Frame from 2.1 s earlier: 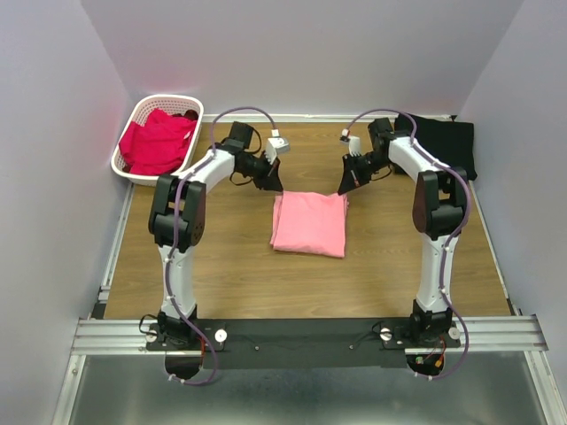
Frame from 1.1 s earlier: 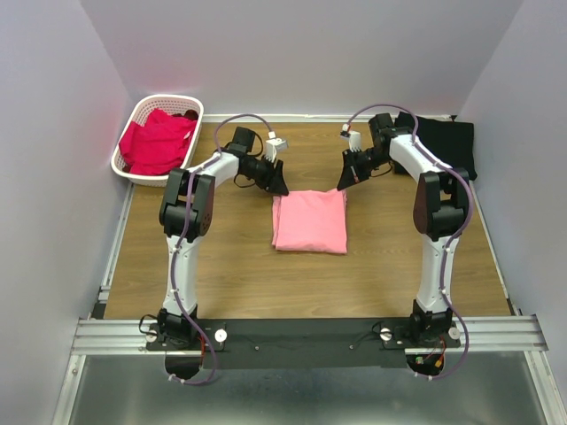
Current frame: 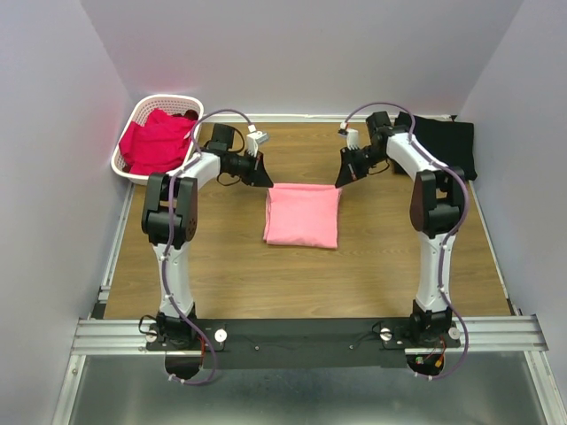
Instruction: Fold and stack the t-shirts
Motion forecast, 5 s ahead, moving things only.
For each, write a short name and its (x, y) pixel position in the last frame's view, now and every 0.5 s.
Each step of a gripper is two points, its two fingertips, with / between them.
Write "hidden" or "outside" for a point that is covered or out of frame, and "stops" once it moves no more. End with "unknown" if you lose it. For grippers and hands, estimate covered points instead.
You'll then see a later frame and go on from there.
folded pink t-shirt: (302, 215) (300, 212) (302, 213) (301, 212) (301, 210) (301, 210) (301, 209) (301, 208) (304, 206) (310, 204) (310, 204)
robot's left gripper: (272, 184)/(272, 184) (270, 184)/(270, 184) (266, 180)/(269, 181) (281, 175)/(289, 182) (275, 190)/(283, 188) (293, 209)/(299, 212) (277, 213)/(285, 214) (296, 229)/(302, 231) (285, 231)/(291, 230) (273, 166)/(287, 182) (333, 198)/(334, 208)
robot's right gripper: (336, 186)/(336, 186) (333, 187)/(333, 187) (330, 179)/(345, 178) (311, 172)/(322, 176) (309, 185)/(319, 192) (308, 204)/(317, 212) (313, 208)/(322, 218) (301, 219)/(308, 230) (308, 224)/(313, 236) (323, 198)/(332, 204) (360, 192)/(377, 201)

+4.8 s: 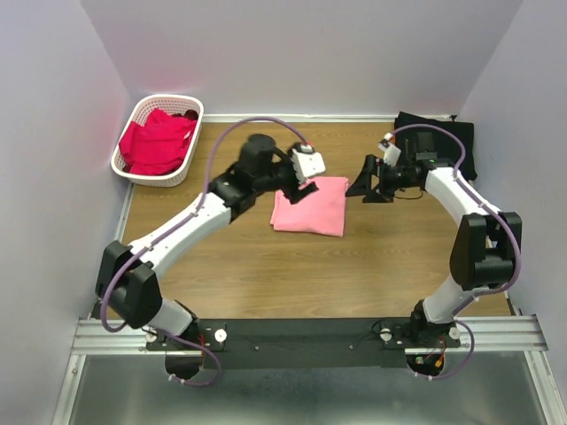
folded pink t-shirt: (310, 204) (310, 204) (310, 204) (309, 202) (310, 201) (312, 200) (314, 201) (324, 189) (345, 173) (371, 154) (396, 136)
robot's left gripper: (310, 164)/(317, 187) (345, 225)/(344, 233) (342, 233)/(340, 241) (339, 230)/(338, 231) (340, 220)/(340, 220) (345, 215)/(345, 215) (347, 214)/(347, 214) (345, 207)/(345, 217) (296, 178)/(305, 204) (290, 191)/(300, 216) (290, 191)/(300, 216)
robot's right gripper: (347, 194)/(362, 200) (359, 197)/(376, 207) (358, 199)/(375, 210) (357, 202)/(372, 213) (350, 198)/(361, 215) (339, 198)/(346, 213) (335, 192)/(338, 199) (335, 187)/(335, 187) (354, 140)/(354, 140) (387, 121)/(387, 121) (400, 118)/(400, 118)

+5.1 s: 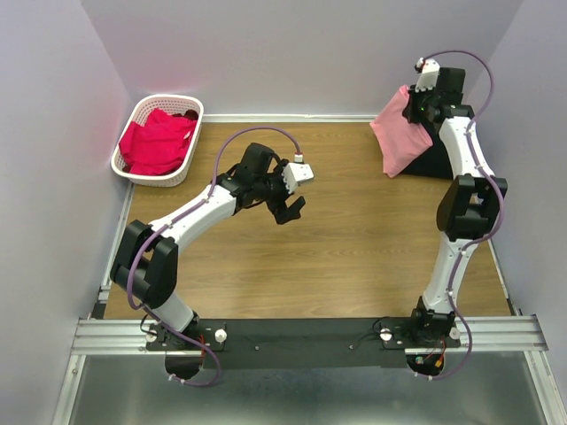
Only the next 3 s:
folded pink t-shirt: (400, 133) (409, 128) (421, 125) (429, 138) (436, 144) stops
robot's left gripper: (291, 191)/(301, 216) (291, 191)/(301, 216) (291, 192)/(301, 217) (290, 193)/(300, 218) (288, 192)/(299, 216) (245, 150)/(267, 165) (215, 154)/(242, 170)
robot's right gripper: (404, 113)/(404, 113) (411, 109)/(411, 109) (427, 105)/(427, 105) (434, 120)/(434, 120) (432, 120)/(458, 114) (433, 108)/(459, 104) (375, 171)/(397, 169)

